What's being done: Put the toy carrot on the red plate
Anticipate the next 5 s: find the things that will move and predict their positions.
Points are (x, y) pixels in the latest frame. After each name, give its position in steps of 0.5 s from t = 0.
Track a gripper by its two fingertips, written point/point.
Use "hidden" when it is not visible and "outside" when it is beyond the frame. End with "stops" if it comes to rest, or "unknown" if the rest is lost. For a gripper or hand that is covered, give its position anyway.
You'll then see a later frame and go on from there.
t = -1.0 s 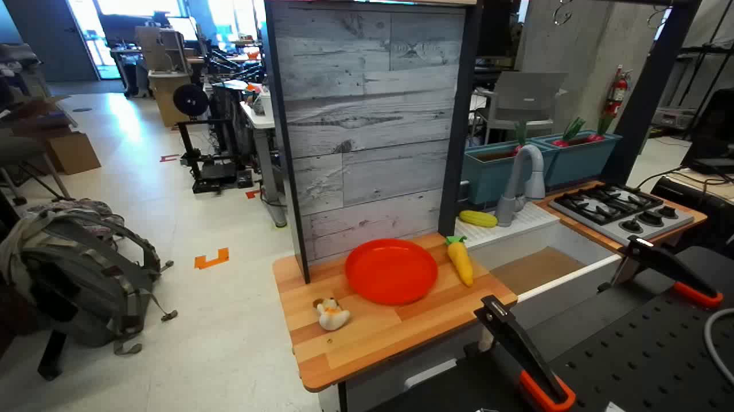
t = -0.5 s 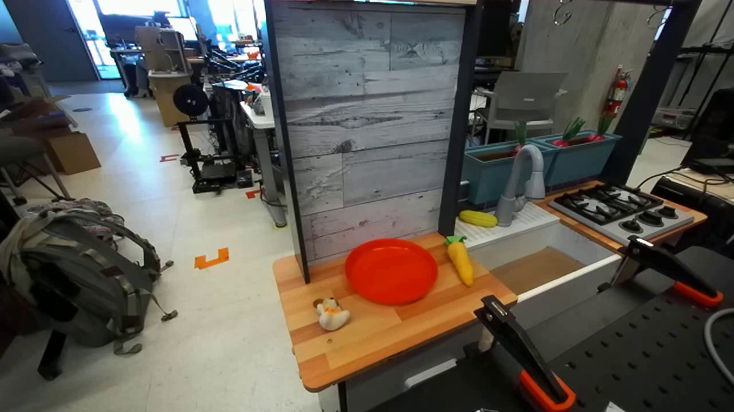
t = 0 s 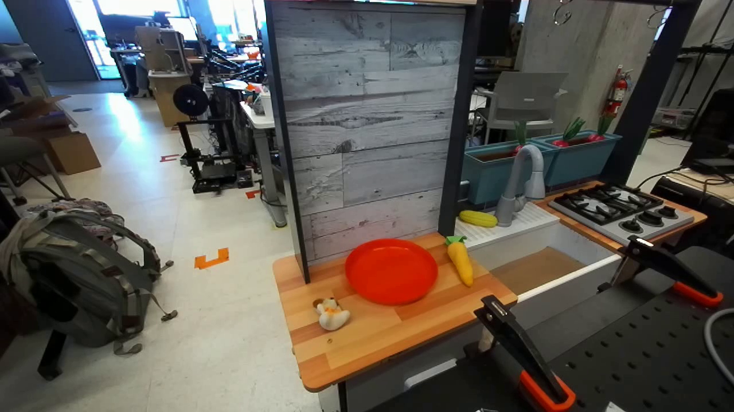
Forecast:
gripper: outside outside outside/(517, 9) (591, 108)/(505, 110) (588, 188)/(512, 186) (593, 212)/(523, 208) (590, 218)/(522, 215) (590, 218)/(522, 215) (590, 218)/(522, 215) (585, 214)/(519, 210) (539, 200)/(484, 195)

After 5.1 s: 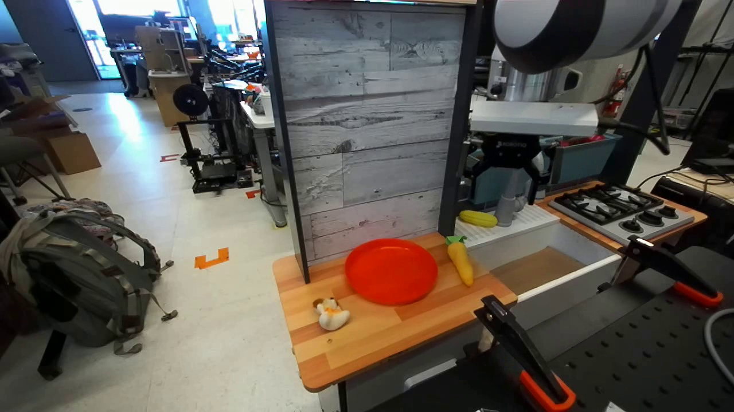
orange toy carrot: (460, 260) (460, 260) (460, 260) (459, 260) (442, 257) (426, 254) (410, 252) (395, 252) (396, 265) stops
gripper: (527, 203)/(474, 198) (499, 227)/(453, 220) (485, 245)/(443, 239) (474, 256)/(442, 251) (460, 259)/(451, 258) (441, 247)/(435, 246) (403, 244)/(397, 242) (396, 245)/(390, 244) (404, 259)/(386, 254) (414, 257)/(374, 245) (426, 259)/(380, 246)

